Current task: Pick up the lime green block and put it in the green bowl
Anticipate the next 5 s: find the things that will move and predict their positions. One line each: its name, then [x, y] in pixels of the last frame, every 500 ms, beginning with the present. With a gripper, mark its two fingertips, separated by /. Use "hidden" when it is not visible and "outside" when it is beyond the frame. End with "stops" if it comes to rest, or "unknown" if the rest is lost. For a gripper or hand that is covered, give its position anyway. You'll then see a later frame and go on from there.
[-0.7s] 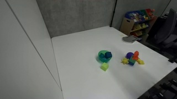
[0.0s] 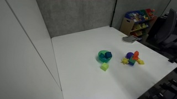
gripper: outside outside outside/[174, 36] [163, 37]/[153, 39] [144, 42]/[136, 45] [131, 47]/[123, 51] [124, 50]/[117, 54] [124, 50]/[117, 54] [121, 55]/[115, 60] [118, 60]/[111, 64] [114, 63]/[108, 67]

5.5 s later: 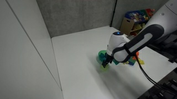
lime green block: [105, 67] [105, 67] [105, 67] [104, 63] [103, 59] [103, 52] [104, 53] [104, 57] stops
gripper: [110, 63]/[105, 67] [108, 64]/[103, 68] [107, 65]/[103, 68] [106, 62]/[103, 65] [105, 57]/[102, 59] [105, 50]/[102, 52] [106, 51]/[102, 52] [108, 48]/[101, 51] [113, 42]/[106, 45] [122, 42]/[114, 45] [133, 44]/[126, 47]

